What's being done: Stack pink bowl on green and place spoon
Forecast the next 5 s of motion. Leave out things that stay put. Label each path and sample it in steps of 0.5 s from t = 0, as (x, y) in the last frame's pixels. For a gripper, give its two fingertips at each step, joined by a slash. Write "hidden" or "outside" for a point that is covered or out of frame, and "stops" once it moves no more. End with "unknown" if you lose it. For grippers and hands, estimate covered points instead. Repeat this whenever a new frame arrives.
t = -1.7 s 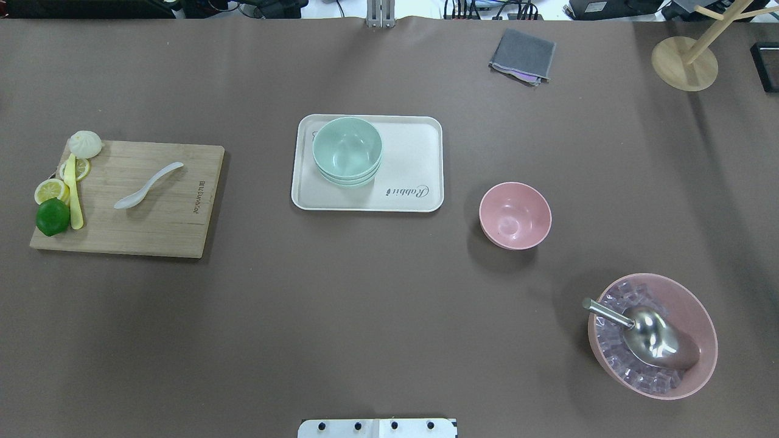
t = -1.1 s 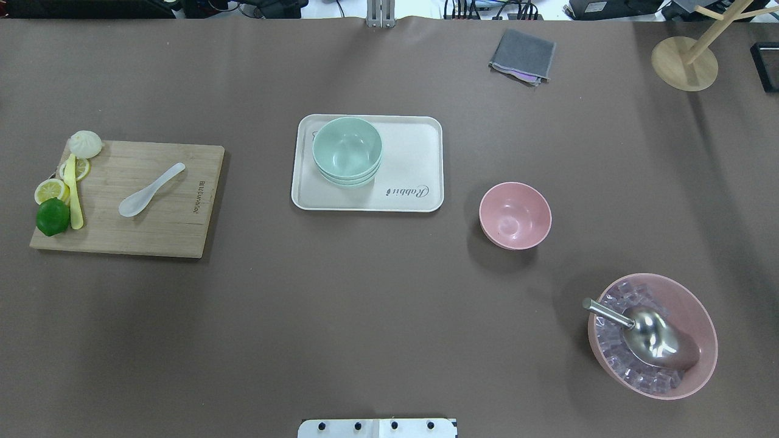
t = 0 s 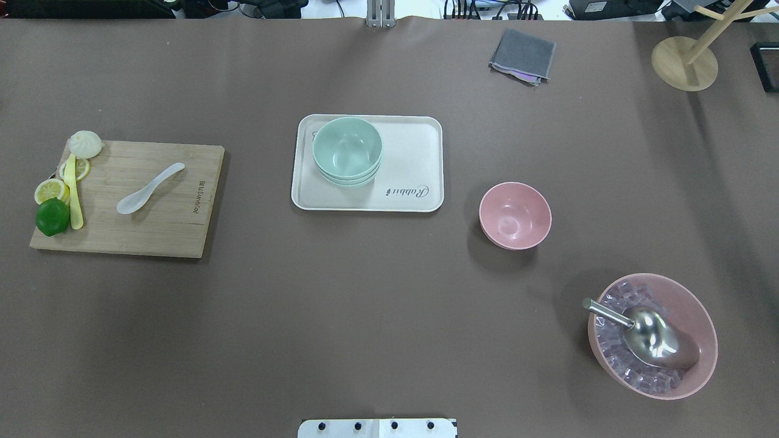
robot's right gripper: outside outside outside outside (776, 104)/outside (658, 119)/(701, 126) (561, 166)/(600, 169) (534, 189)/(572, 191) (525, 207)/(561, 208) (527, 212)/(546, 213) (536, 209)/(538, 209)

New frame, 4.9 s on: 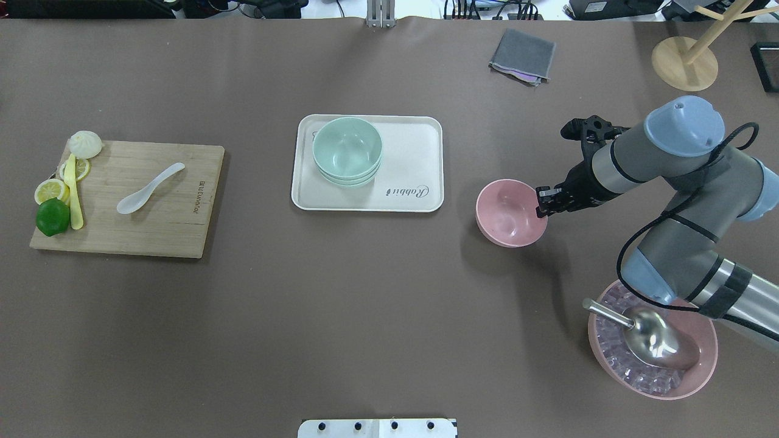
small pink bowl: (511, 213) (512, 181) (509, 153) (495, 134) (487, 126) (479, 120) (474, 116) (471, 113) (453, 111) (399, 109) (359, 112)
white ceramic spoon: (147, 190) (147, 190) (147, 190) (147, 190) (147, 190) (147, 190) (149, 189) (151, 187) (149, 181) (134, 161) (123, 147)
robot's left gripper: outside outside (68, 117)/(104, 132) (120, 143)/(149, 163) (135, 157)/(162, 178) (144, 169)/(169, 189) (152, 174)/(170, 189) (167, 178)/(169, 180) (161, 165)/(163, 167) (142, 140)/(144, 141) (139, 134)/(141, 135)
robot's right gripper: (536, 212)/(538, 212) (542, 186)/(543, 186) (538, 160)/(540, 160) (523, 143)/(525, 143) (514, 136)/(516, 136) (506, 129)/(507, 130) (502, 126)/(503, 127) (501, 125)/(503, 126) (490, 118)/(492, 119) (442, 110)/(443, 110) (390, 124)/(392, 125)

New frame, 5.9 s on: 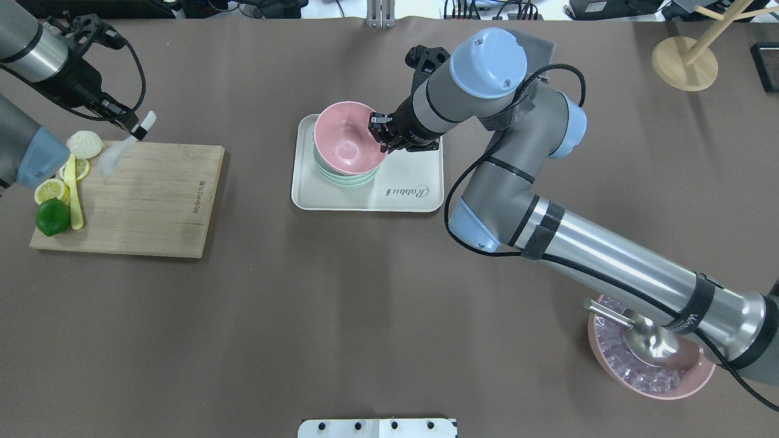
white ceramic spoon: (124, 146) (124, 146) (124, 146) (128, 143) (181, 126) (291, 120) (344, 129) stops
robot's left gripper: (140, 133)/(142, 134) (140, 133)/(142, 135) (140, 133)/(142, 135) (148, 127)/(150, 128) (234, 95)/(237, 96) (330, 93)/(333, 93) (348, 99)/(355, 100) (311, 101)/(346, 103) (181, 90)/(221, 88) (2, 76)/(48, 89) outside
robot's right gripper: (383, 147)/(385, 148) (377, 146)/(379, 146) (375, 143)/(379, 144) (366, 135)/(393, 143) (386, 109)/(429, 124) (459, 106)/(499, 121) (477, 109)/(517, 124) (490, 101)/(529, 117) (587, 97)/(625, 108) (714, 130)/(758, 125) outside

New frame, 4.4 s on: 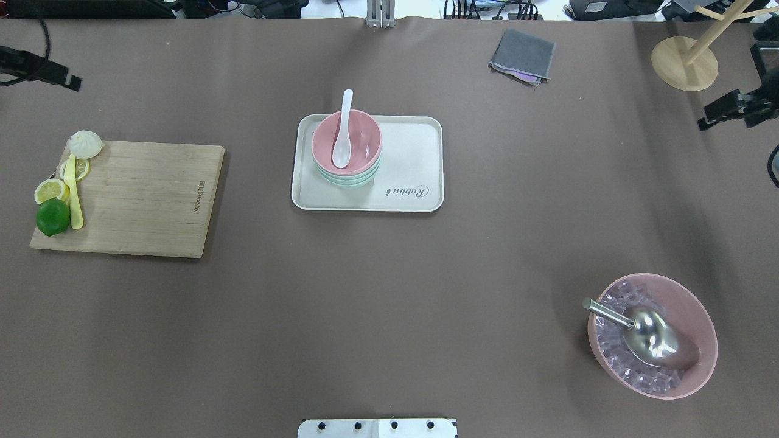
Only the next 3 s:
robot's left gripper: (28, 75)/(74, 85) outside outside outside outside stops
robot's right gripper: (695, 127)/(737, 124) outside outside stops

